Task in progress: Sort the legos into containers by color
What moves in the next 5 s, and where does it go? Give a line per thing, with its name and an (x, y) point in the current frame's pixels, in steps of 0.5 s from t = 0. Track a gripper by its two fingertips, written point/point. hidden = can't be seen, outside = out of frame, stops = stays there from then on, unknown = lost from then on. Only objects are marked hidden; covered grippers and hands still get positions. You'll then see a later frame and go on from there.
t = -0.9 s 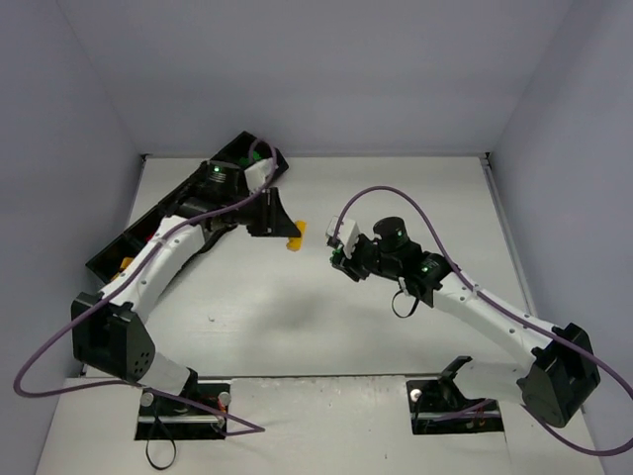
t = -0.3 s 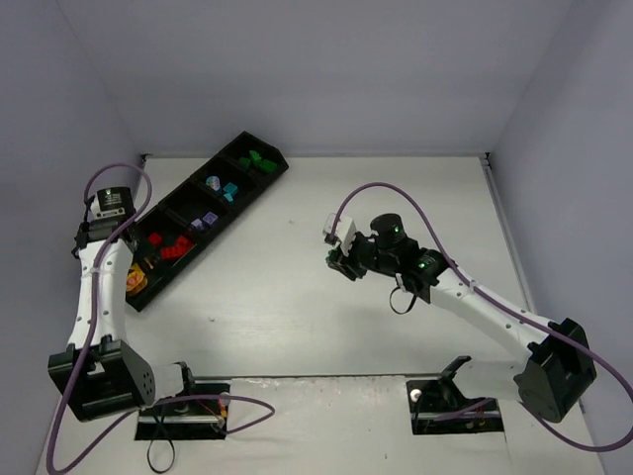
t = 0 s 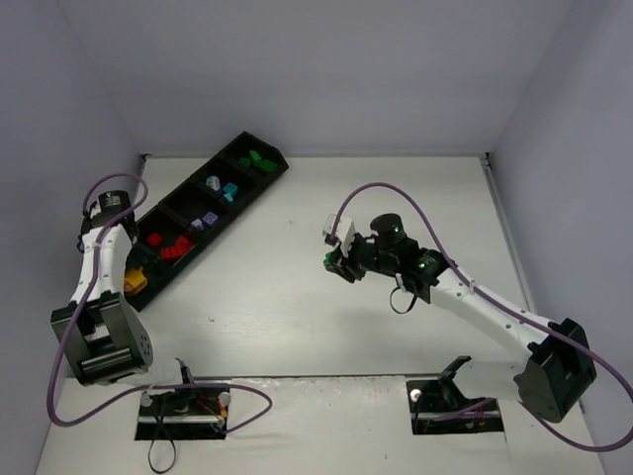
green lego brick: (330, 260) (330, 261) (329, 259) (328, 257) (328, 257) hidden hidden hidden hidden (258, 168) (258, 168)
left gripper: (145, 267)/(136, 276) (154, 262)/(142, 273) (237, 242)/(227, 248) (324, 245)/(316, 248) (330, 252)/(325, 255) (314, 228)/(309, 231) (283, 183)/(275, 183) (267, 159)/(257, 162) (242, 185)/(231, 197) (215, 216)/(203, 238) (185, 258)/(177, 289)
right gripper: (326, 267)/(334, 255) (326, 268)/(334, 256) (325, 266)/(333, 254) (324, 265)/(333, 252) (324, 265)/(333, 252) (328, 263)/(335, 249) (334, 260)/(338, 242) (337, 264)/(340, 245) (358, 255)/(357, 231) (381, 245)/(376, 215) (410, 255)/(402, 218)

